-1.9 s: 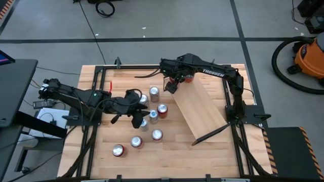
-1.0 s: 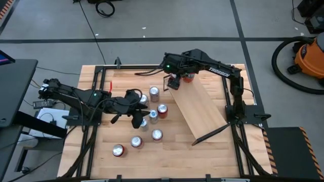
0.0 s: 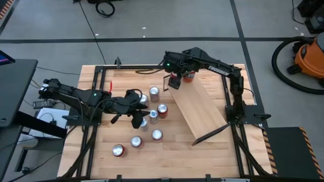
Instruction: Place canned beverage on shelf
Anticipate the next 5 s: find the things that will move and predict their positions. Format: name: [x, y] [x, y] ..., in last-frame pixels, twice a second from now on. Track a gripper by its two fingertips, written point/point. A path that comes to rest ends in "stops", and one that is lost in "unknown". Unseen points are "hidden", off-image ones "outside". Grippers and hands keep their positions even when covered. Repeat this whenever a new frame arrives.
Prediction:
robot's right gripper: [173, 80]/[179, 69] [171, 79]/[178, 69] [170, 78]/[177, 67] [170, 81]/[177, 71] [172, 82]/[175, 72] [173, 83]/[173, 72] [173, 81]/[173, 68] [165, 75]/[169, 61] [170, 76]/[174, 63] [173, 78]/[176, 66] [167, 83]/[171, 71]

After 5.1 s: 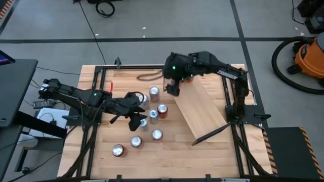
slim silver and blue can: [144, 125] [144, 125] [144, 125] [144, 125] [144, 125] [144, 125] [144, 125] [144, 123] [143, 116] [161, 103] [179, 90]
robot's left gripper: [145, 111]/[147, 117] [137, 117]/[137, 124] [132, 122]/[133, 128] [131, 123]/[132, 129] [121, 126]/[122, 132] [117, 123]/[118, 128] [116, 123]/[117, 128] [116, 123]/[117, 128] [117, 122]/[118, 127] [119, 117]/[120, 122] [120, 114]/[122, 119]
robot's right gripper: [165, 88]/[169, 75] [159, 106]/[162, 92] [153, 118]/[154, 104] [151, 120]/[150, 107] [144, 126]/[142, 113] [140, 126]/[138, 113] [142, 129]/[140, 117] [142, 127]/[141, 119] [140, 119]/[139, 110] [162, 105]/[160, 96] [178, 90]/[178, 80]

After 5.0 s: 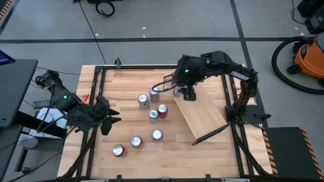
slim silver and blue can: [179, 90] [189, 86] [196, 85] [197, 84] [197, 84] [197, 83] [197, 83] [196, 83] [195, 83] [194, 83] [193, 84]
robot's right gripper: [178, 90]/[178, 80] [189, 87]/[190, 78] [196, 85]/[198, 77] [195, 85]/[198, 75] [200, 85]/[203, 75] [196, 81]/[204, 72] [192, 81]/[202, 75] [192, 82]/[201, 77] [195, 86]/[197, 78] [195, 88]/[193, 78] [195, 89]/[194, 77]

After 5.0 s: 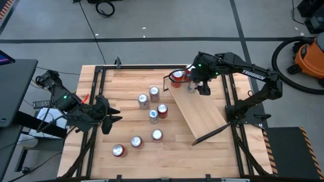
robot's right gripper: [195, 89]/[194, 77] [199, 88]/[200, 75] [197, 88]/[200, 75] [200, 82]/[203, 70] [196, 87]/[202, 76] [191, 83]/[200, 75] [187, 82]/[196, 73] [190, 82]/[198, 74] [192, 82]/[197, 74] [194, 84]/[198, 76] [197, 85]/[200, 77]

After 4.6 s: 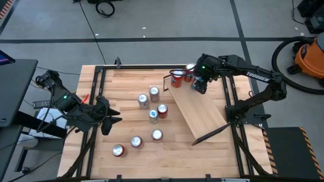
robot's left gripper: [120, 114]/[122, 119] [120, 114]/[122, 119] [120, 114]/[122, 119] [120, 114]/[122, 119] [120, 114]/[122, 119] [120, 114]/[122, 119] [120, 114]/[122, 119] [121, 114]/[122, 119] [120, 114]/[122, 121] [120, 121]/[121, 127] [120, 124]/[121, 130]
robot's right gripper: [195, 84]/[199, 75] [197, 85]/[200, 77] [196, 86]/[200, 77] [201, 89]/[204, 80] [202, 86]/[206, 77] [201, 85]/[206, 76] [204, 96]/[210, 88] [196, 114]/[201, 106] [177, 128]/[181, 120] [159, 129]/[160, 120] [154, 123]/[155, 112]

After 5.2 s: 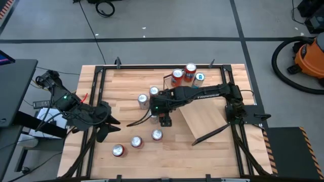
slim silver and blue can: [153, 117] [153, 117] hidden hidden [152, 110] [157, 104] [166, 99] [173, 94] [178, 91] [182, 89] [185, 88]
robot's left gripper: [120, 124]/[121, 130] [122, 119]/[123, 125] stops
robot's right gripper: [160, 119]/[159, 107] [155, 119]/[152, 106] [154, 120]/[150, 109] [154, 119]/[152, 111] [150, 116]/[152, 108] [154, 105]/[159, 97] [160, 99]/[165, 92] [173, 92]/[179, 84] [176, 93]/[181, 85] [183, 92]/[190, 85] [183, 92]/[191, 84]

